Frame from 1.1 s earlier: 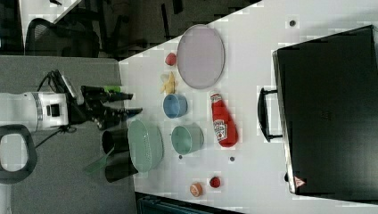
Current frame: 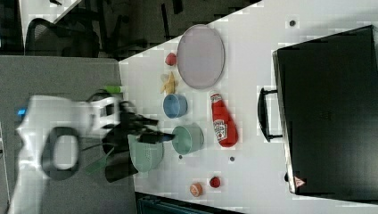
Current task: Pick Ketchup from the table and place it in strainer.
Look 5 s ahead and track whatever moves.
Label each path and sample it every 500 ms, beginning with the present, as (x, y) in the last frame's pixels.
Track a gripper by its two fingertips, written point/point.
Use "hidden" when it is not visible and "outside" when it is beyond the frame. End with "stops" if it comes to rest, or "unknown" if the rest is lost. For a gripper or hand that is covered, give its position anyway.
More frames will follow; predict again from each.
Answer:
red ketchup bottle: (223, 121) (223, 121) (223, 121) (221, 121) (216, 121) (209, 120) (147, 115) (115, 124) (122, 147) (130, 147) (138, 147)
robot gripper: (158, 122)/(175, 137) (183, 121)/(194, 128) (206, 120)/(214, 122) (216, 121)/(224, 124) (216, 123)/(223, 127) (213, 125)/(220, 129) (154, 122)/(159, 125) (122, 131)/(126, 134) (124, 150)/(128, 155) (117, 137)/(123, 149) (111, 124)/(118, 143)

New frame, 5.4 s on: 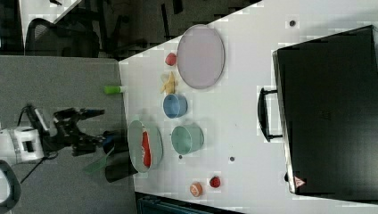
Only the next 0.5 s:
robot gripper: (105, 112)/(113, 138) (137, 118)/(148, 147)

